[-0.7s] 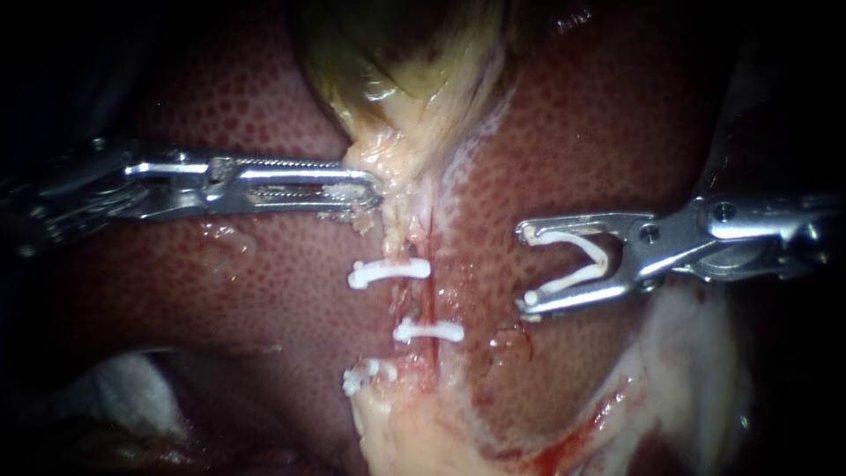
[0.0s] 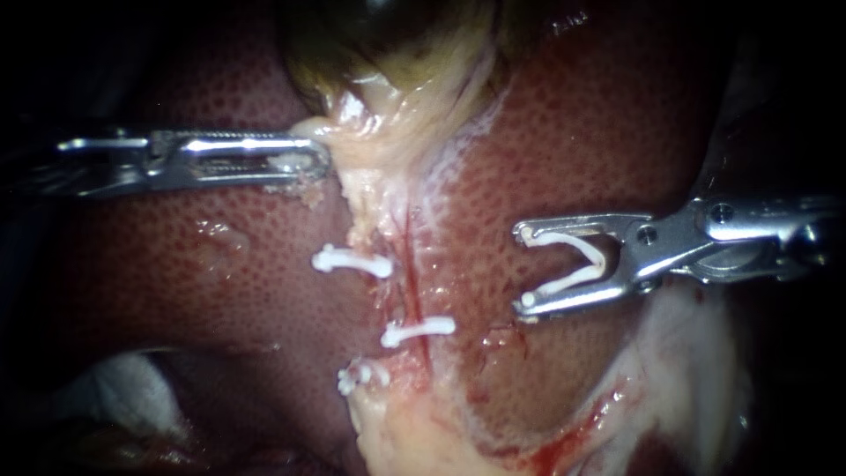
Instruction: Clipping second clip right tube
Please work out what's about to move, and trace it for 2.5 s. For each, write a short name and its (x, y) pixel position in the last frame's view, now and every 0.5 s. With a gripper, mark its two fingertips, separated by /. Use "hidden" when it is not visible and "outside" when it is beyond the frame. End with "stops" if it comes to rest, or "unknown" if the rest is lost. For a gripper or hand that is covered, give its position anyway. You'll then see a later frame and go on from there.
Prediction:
open white surgical clip: (563, 266) (514, 274) (464, 282) (423, 303) (403, 321) (394, 332)
closed white surgical clip: (353, 262) (338, 254) (322, 246) stops
closed white surgical clip: (418, 331) (408, 329) (398, 327) (398, 327) (396, 332) (393, 338)
left gripper: (328, 152)/(325, 169) (313, 141)/(311, 159) (299, 130)/(297, 149) stops
right gripper: (513, 231)/(516, 313) (469, 241)/(465, 317) (424, 251)/(415, 321) (390, 278)/(379, 342) (370, 298)/(362, 359) (360, 313)/(353, 369)

